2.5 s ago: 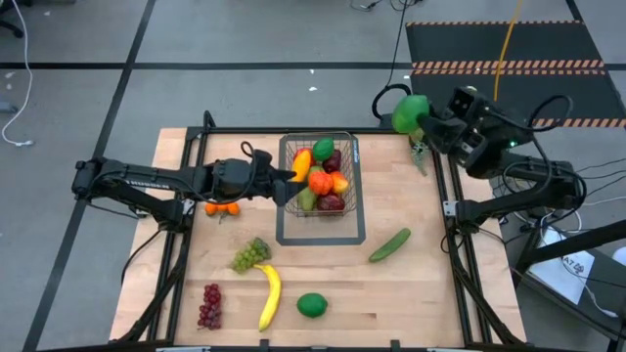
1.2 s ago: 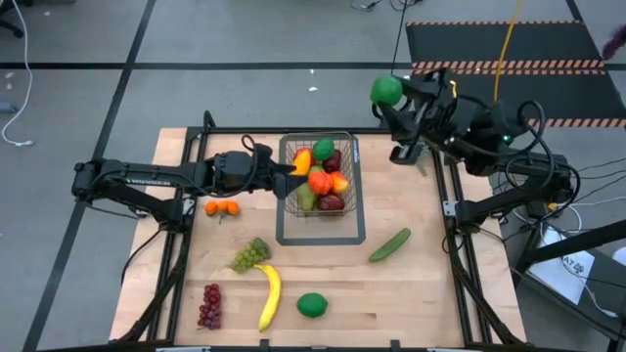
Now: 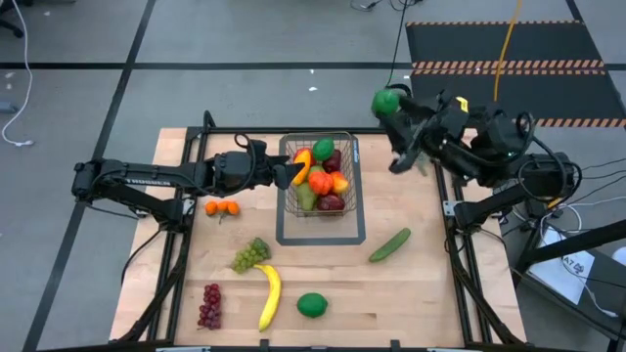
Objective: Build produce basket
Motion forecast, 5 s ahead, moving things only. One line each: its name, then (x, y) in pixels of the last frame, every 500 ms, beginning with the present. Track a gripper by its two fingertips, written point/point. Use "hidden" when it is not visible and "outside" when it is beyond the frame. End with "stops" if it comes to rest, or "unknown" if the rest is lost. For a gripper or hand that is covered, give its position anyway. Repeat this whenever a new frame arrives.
small green lime: (386, 104) (366, 127) (347, 150) (327, 173) (333, 190) (340, 198) stops
robot's left gripper: (291, 157)/(305, 164) (294, 162)/(307, 172) (294, 168)/(305, 180) (272, 164)/(282, 180) (267, 167)/(276, 185) (263, 174)/(272, 193) (263, 175)/(274, 191) (292, 227)/(296, 249) (307, 264)/(309, 291) (309, 294)/(310, 321) (311, 293)/(310, 322)
robot's right gripper: (378, 111)/(389, 94) (357, 146)/(364, 134) (328, 133)/(336, 124) (318, 179)/(328, 171) (320, 192)/(331, 184) (333, 199)/(344, 191) (338, 204)/(352, 190) (355, 176)/(365, 155) (382, 167)/(392, 144) (397, 174)/(406, 153) (395, 175)/(404, 153)

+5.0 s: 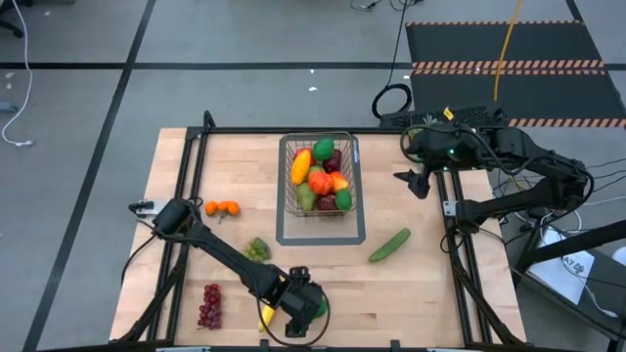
large green lime: (312, 305) (314, 304) (304, 275) (292, 239) (279, 203) (251, 177) (218, 153) (185, 131) (169, 115) (181, 113) (196, 113)
robot's left gripper: (311, 293)/(310, 322) (316, 287)/(316, 313) (312, 276)/(312, 300) (313, 234)/(314, 259) (288, 190)/(290, 216) (257, 161)/(259, 187) (225, 141)/(225, 168) (197, 119)/(192, 145) (180, 100)/(177, 125) (193, 98)/(191, 123) (209, 101)/(206, 124)
robot's right gripper: (395, 175)/(404, 153) (390, 175)/(400, 154) (388, 173)/(398, 153) (378, 166)/(388, 146) (366, 160)/(377, 143) (342, 160)/(348, 144) (317, 158)/(320, 149) (307, 159)/(309, 153) (313, 155)/(314, 149) (330, 146)/(331, 141) (350, 145)/(351, 139)

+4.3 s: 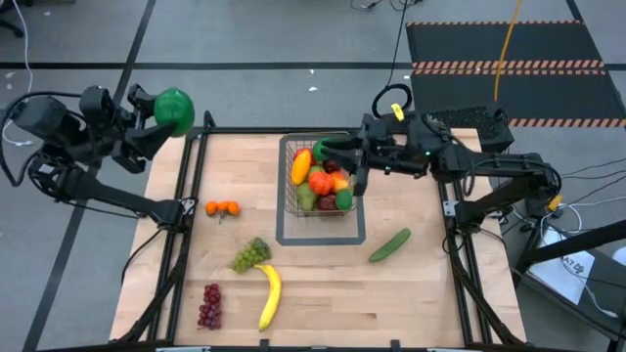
large green lime: (174, 112) (191, 114) (204, 111) (217, 107) (232, 105) (245, 100) (250, 104) (256, 109) (260, 113) (269, 109) (290, 102)
robot's left gripper: (187, 98)/(184, 123) (203, 100)/(200, 124) (220, 106)/(217, 126) (229, 98)/(226, 109) (238, 98)/(237, 99) (251, 95)/(246, 92) (256, 85)/(259, 99) (259, 91)/(265, 118) (261, 94)/(272, 128) (271, 93)/(280, 121) (289, 88)/(301, 111)
robot's right gripper: (321, 150)/(322, 144) (343, 144)/(344, 138) (358, 144)/(358, 138) (360, 143)/(361, 137) (361, 143)/(361, 138) (368, 153)/(367, 147) (370, 153)/(369, 147) (370, 151)/(369, 146) (369, 145)/(368, 141) (368, 145)/(368, 141) (369, 151)/(369, 146)

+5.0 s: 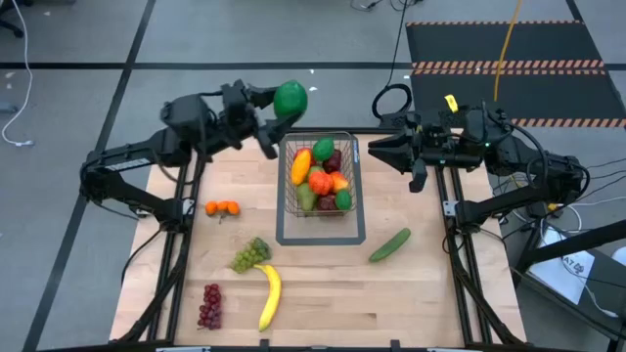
large green lime: (290, 102) (314, 107) (329, 137) (338, 163) stops
robot's left gripper: (289, 88)/(301, 111) (310, 96)/(325, 113) (330, 135)/(343, 148) (332, 156)/(348, 163) (332, 159)/(350, 166) (325, 143)/(342, 151) (308, 132)/(325, 139) (301, 128)/(318, 135) (302, 133)/(319, 142) (299, 144)/(316, 154) (299, 145)/(316, 155)
robot's right gripper: (369, 151)/(369, 146) (389, 138)/(390, 132) (395, 127)/(396, 122) (397, 132)/(398, 127) (398, 141)/(399, 137) (405, 158)/(407, 154) (399, 180)/(400, 176) (398, 199)/(399, 191) (401, 211)/(399, 199) (403, 236)/(395, 219) (399, 250)/(390, 234)

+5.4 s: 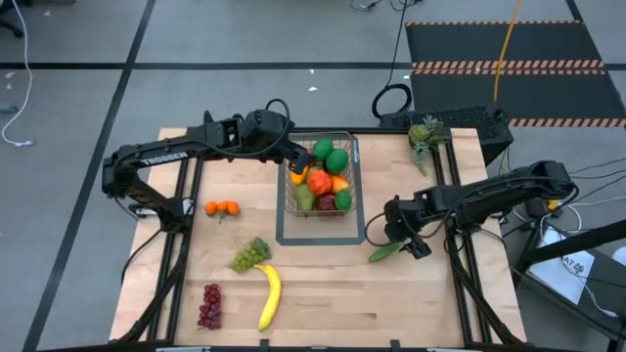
green cucumber: (390, 247) (390, 248) (385, 246) (378, 243) (369, 229) (370, 200) (371, 171) (376, 153) (395, 148) (412, 143) (411, 142)
robot's left gripper: (300, 147)/(317, 158) (301, 148)/(318, 159) (302, 149)/(318, 161) (294, 140)/(308, 156) (270, 134)/(282, 151) (258, 138)/(269, 154) (259, 140)/(269, 157) (259, 140)/(269, 157) (257, 138)/(270, 152) (255, 134)/(269, 145) (252, 129)/(268, 139)
robot's right gripper: (399, 251)/(390, 235) (393, 252)/(386, 239) (388, 249)/(384, 240) (381, 252)/(378, 243) (363, 243)/(363, 234) (342, 212)/(343, 204) (353, 176)/(352, 168) (364, 162)/(364, 150) (376, 154)/(383, 139) (397, 140)/(407, 126) (394, 142)/(403, 129)

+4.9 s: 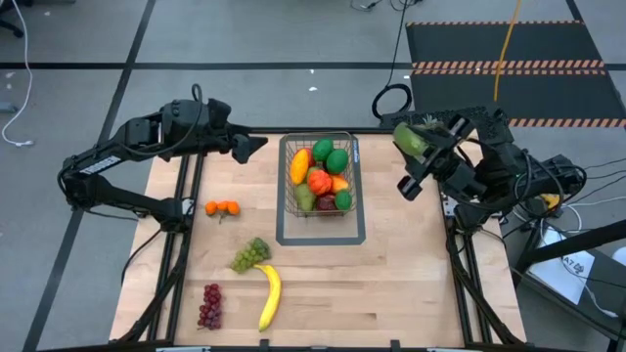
green cucumber: (412, 142) (410, 144) (403, 145) (399, 142) (398, 140) (399, 132) (398, 129) (393, 130) (373, 135) (345, 142) (315, 156)
robot's left gripper: (252, 129)/(268, 139) (251, 127)/(267, 137) (251, 128)/(267, 136) (251, 128)/(267, 136) (251, 128)/(267, 137) (251, 127)/(267, 137) (253, 132)/(269, 144) (259, 143)/(273, 160) (256, 160)/(270, 178) (245, 165)/(262, 180) (244, 161)/(261, 176)
robot's right gripper: (395, 141)/(405, 128) (393, 143)/(403, 130) (388, 148)/(396, 134) (385, 150)/(389, 136) (387, 149)/(388, 137) (389, 140)/(387, 133) (393, 127)/(389, 127) (390, 129)/(386, 130) (370, 135)/(369, 138) (341, 140)/(343, 143) (310, 154)/(312, 157)

